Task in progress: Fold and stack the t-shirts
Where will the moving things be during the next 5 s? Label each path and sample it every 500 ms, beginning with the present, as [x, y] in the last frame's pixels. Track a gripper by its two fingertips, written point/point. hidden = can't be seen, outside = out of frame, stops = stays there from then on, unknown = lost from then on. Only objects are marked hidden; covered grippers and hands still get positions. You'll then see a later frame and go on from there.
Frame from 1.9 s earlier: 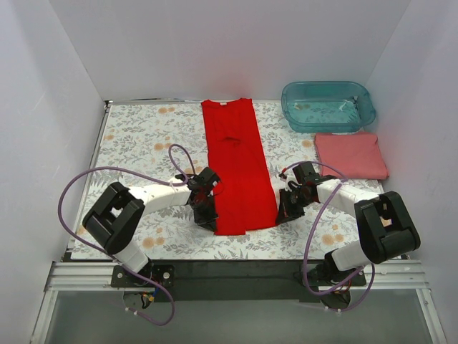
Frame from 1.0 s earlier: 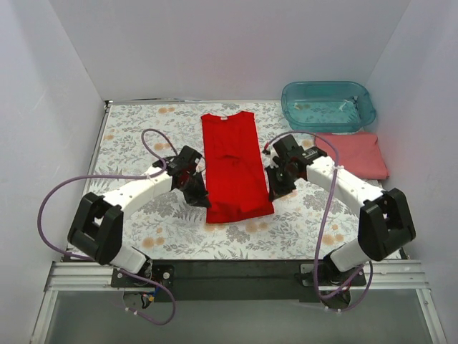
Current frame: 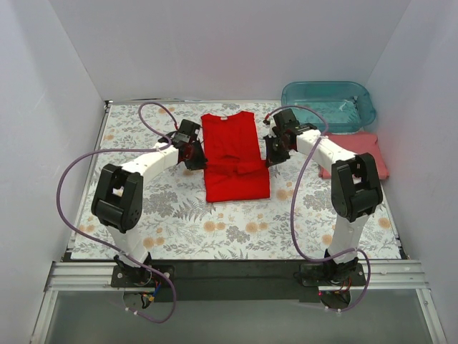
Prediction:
red t-shirt: [233, 158] [233, 158] [233, 158] [233, 158] [232, 161] [230, 165] stops
robot's left gripper: [204, 167]/[206, 167] [203, 170]/[208, 168] [214, 169]/[218, 168] [220, 197]/[223, 196] [218, 200]/[220, 199] [212, 204]/[215, 204] [205, 207]/[206, 206] [199, 193]/[200, 192] [208, 174]/[209, 173] [205, 177]/[207, 175] [179, 185]/[192, 178]
robot's right gripper: [267, 165]/[267, 165] [264, 167]/[269, 167] [252, 169]/[253, 168] [243, 178]/[244, 178] [239, 145]/[240, 144] [236, 187]/[238, 186] [256, 206]/[257, 206] [256, 181]/[257, 182] [257, 171]/[258, 172] [254, 174]/[256, 175] [259, 192]/[268, 192]

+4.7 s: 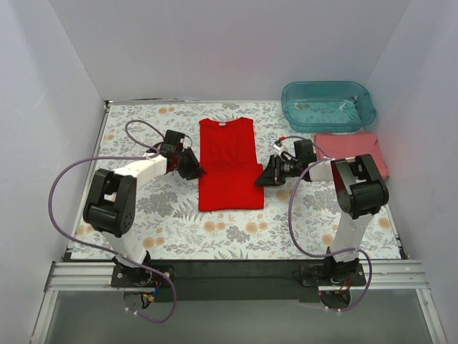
red t-shirt: [229, 166] [229, 166] [229, 166] [229, 166] [229, 166] [229, 166] [229, 167] [227, 189] [223, 212] [220, 201] [217, 197]
robot's left gripper: [202, 175]/[205, 173] [178, 196]/[192, 189] [184, 203]/[203, 197] [186, 207]/[210, 201] [191, 208]/[213, 203] [196, 210]/[207, 208] [202, 209]/[205, 208] [205, 245]/[207, 245] [198, 231]/[200, 230] [195, 204]/[197, 203] [183, 189]/[185, 188]
robot's right gripper: [255, 182]/[256, 183] [260, 198]/[270, 197] [257, 203]/[266, 201] [260, 206]/[264, 205] [261, 206]/[261, 206] [260, 206]/[260, 206] [260, 206]/[260, 206] [263, 237]/[263, 237] [258, 218]/[258, 218] [240, 188]/[240, 188] [238, 169]/[238, 169]

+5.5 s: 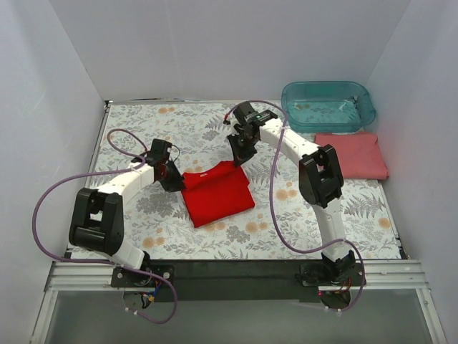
red t-shirt: [216, 194] [215, 194] [215, 190] [213, 184] stops
robot's left gripper: [183, 188]/[185, 187] [172, 181]/[187, 172] [192, 187]/[194, 186] [189, 172]/[191, 170] [182, 162]/[189, 154] [192, 209]/[194, 207] [180, 182]/[182, 179] [178, 169]/[179, 166] [173, 156]/[177, 151] [191, 184]/[200, 180] [216, 184]/[228, 186]
robot's right gripper: [236, 166]/[236, 166] [236, 166]/[240, 164] [220, 172]/[224, 171] [225, 158]/[228, 160] [231, 158]/[233, 159] [231, 199]/[233, 200] [229, 174]/[231, 175] [232, 176]/[235, 178] [233, 156]/[235, 158] [228, 153]/[231, 156] [244, 147]/[252, 150]

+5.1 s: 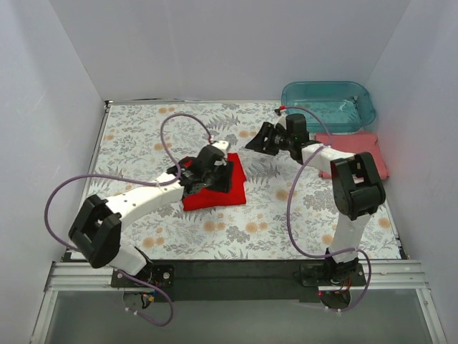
red t-shirt: [213, 182] [213, 182] [213, 182] [214, 183] [216, 185] [217, 187] [218, 190] [219, 191] [219, 191] [221, 191] [233, 191]
robot's left gripper: [219, 183]/[231, 186] [240, 195]/[250, 203] [242, 200]/[244, 202] [241, 201]/[243, 202] [243, 202]/[244, 203] [245, 199]/[247, 200] [248, 200]/[250, 201] [250, 200]/[251, 201] [250, 200]/[252, 201] [251, 202]/[253, 203] [251, 201]/[261, 206]
robot's right gripper: [247, 146]/[255, 149] [284, 167]/[301, 171] [282, 174]/[299, 179] [258, 181]/[272, 186] [232, 184]/[241, 187] [237, 189]/[237, 189] [239, 189]/[245, 189] [248, 191]/[259, 197] [240, 189]/[248, 196] [241, 188]/[244, 190] [249, 185]/[249, 185]

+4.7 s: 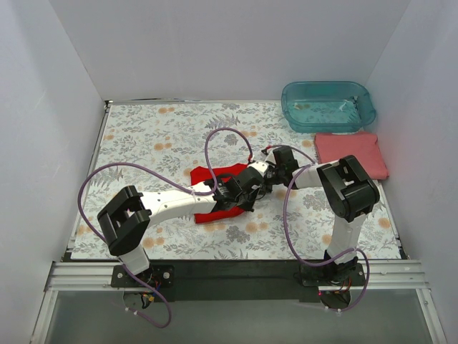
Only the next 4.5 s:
red t-shirt: [222, 192] [241, 190] [280, 169] [316, 153] [338, 149] [345, 151] [347, 154] stops
robot's left gripper: [252, 202]/[253, 203] [248, 191]/[263, 199] [170, 170]/[197, 167] [159, 172]/[184, 166] [158, 173]/[184, 167] [158, 175]/[183, 168] [158, 177]/[184, 171] [158, 175]/[183, 169] [147, 165]/[172, 153] [132, 178]/[156, 167]
robot's right gripper: [243, 191]/[243, 191] [259, 182]/[259, 182] [300, 157]/[300, 157] [336, 140]/[336, 140] [361, 136]/[362, 136] [369, 145]/[369, 145] [366, 150]/[382, 150] [377, 132]/[403, 141] [355, 135]/[386, 145] [351, 165]/[381, 174]

